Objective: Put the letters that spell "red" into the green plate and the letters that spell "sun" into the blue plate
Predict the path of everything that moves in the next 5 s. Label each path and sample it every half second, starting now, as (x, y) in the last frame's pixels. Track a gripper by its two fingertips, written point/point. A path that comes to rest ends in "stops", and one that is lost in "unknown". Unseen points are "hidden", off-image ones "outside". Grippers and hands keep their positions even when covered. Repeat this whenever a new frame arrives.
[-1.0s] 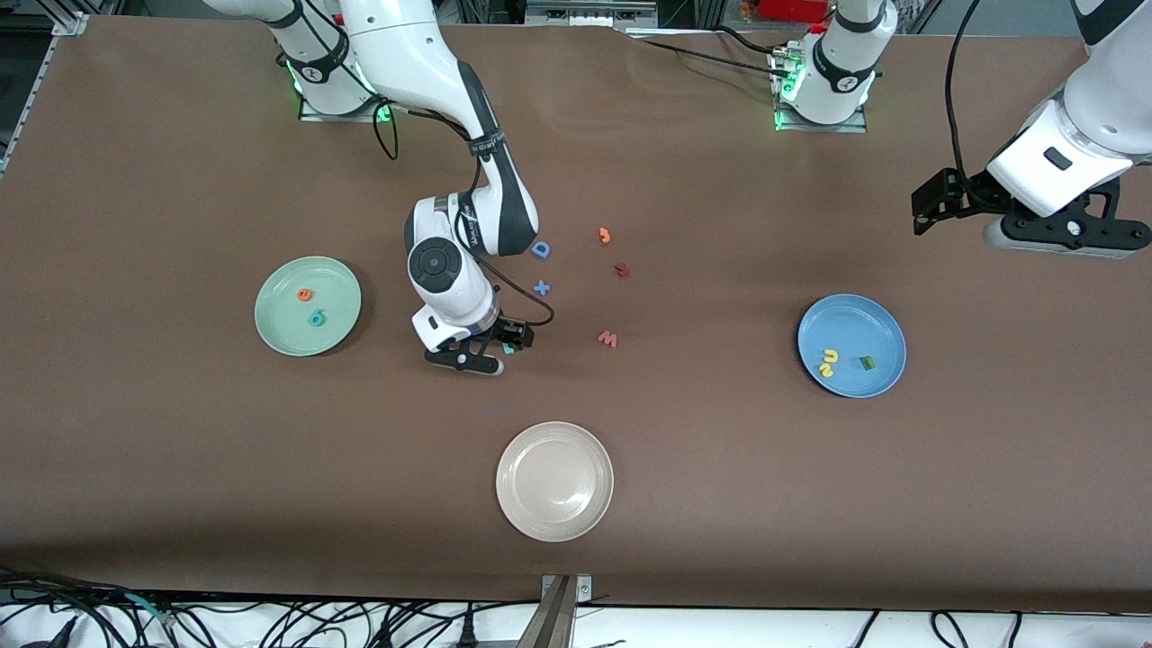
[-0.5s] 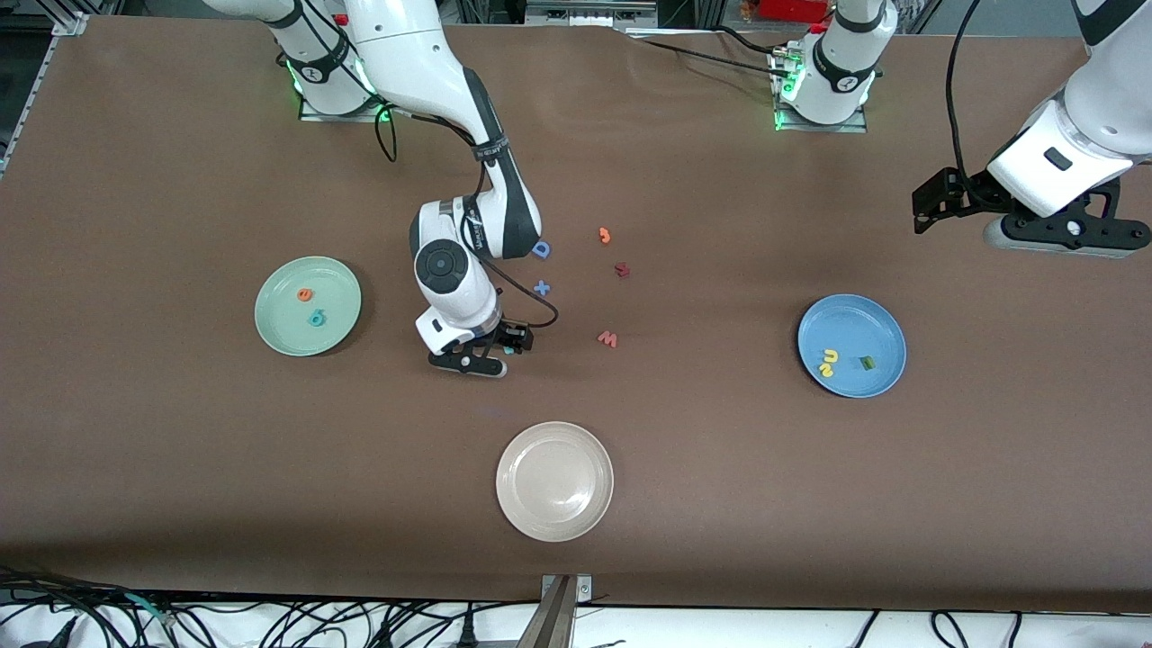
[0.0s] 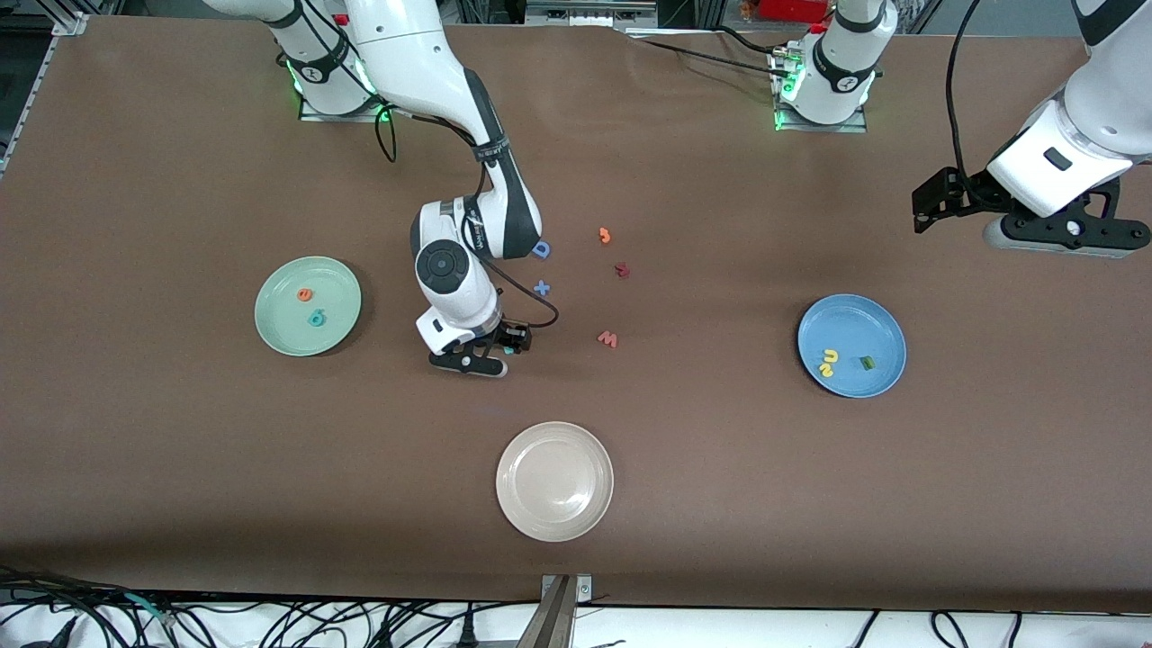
small teal letter r: (509, 347) (509, 347) hidden hidden hidden hidden hidden hidden hidden (331, 299) (331, 299)
robot's right gripper: (480, 343)/(518, 349) (488, 345)/(513, 349) (497, 348)/(508, 349) (497, 347)/(506, 348) (437, 332)/(447, 333) (319, 288)/(330, 289) (296, 288)/(305, 288) (324, 289)/(333, 289) (300, 298)/(339, 298) (263, 297)/(312, 298) (228, 297)/(283, 299)

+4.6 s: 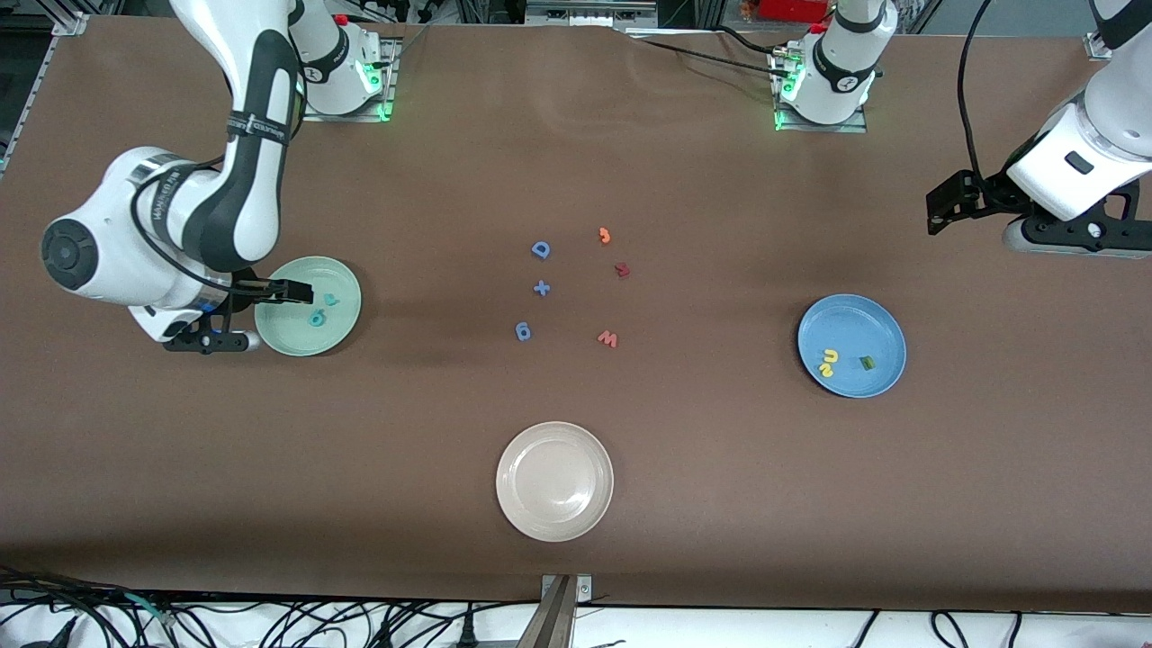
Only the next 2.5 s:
robot's right gripper: (260, 297)/(309, 297) (227, 297)/(283, 299) (217, 290)/(276, 292) (168, 305)/(233, 304) (145, 316)/(211, 314) (140, 326)/(206, 327)

